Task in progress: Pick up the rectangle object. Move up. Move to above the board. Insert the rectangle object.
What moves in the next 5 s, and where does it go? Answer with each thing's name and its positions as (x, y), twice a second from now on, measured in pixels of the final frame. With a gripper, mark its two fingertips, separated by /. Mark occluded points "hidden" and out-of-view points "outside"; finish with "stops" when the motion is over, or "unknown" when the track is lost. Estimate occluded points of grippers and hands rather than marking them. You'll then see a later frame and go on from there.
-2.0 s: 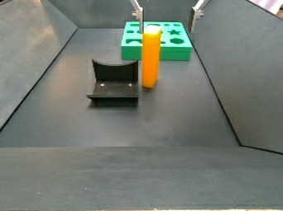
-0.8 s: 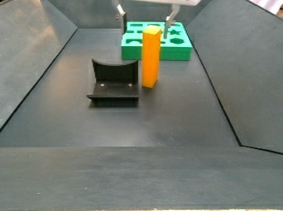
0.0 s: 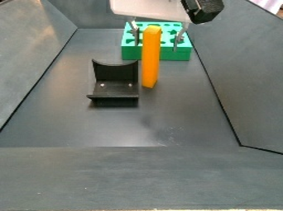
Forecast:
orange rectangular block: (151, 56) (155, 56) (155, 56) (154, 55) (154, 49) (160, 33) (170, 22) (170, 11) (165, 5) hidden hidden
gripper: (139, 45)/(172, 50) (148, 46)/(162, 48) (147, 44)/(162, 47) (148, 44)/(162, 46) (147, 38)/(161, 40) (150, 21)/(166, 23) outside outside outside outside outside

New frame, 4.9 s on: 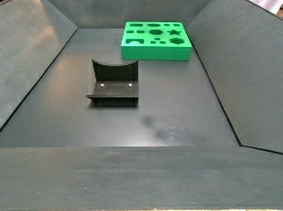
orange rectangular block: hidden hidden (158, 7) (156, 9) (149, 8) (143, 8) (137, 8) (136, 9) (137, 10) (138, 11) (138, 12)

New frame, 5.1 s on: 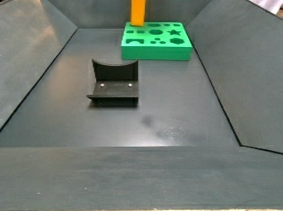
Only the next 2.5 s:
gripper: outside outside outside outside outside (135, 5)/(135, 7)

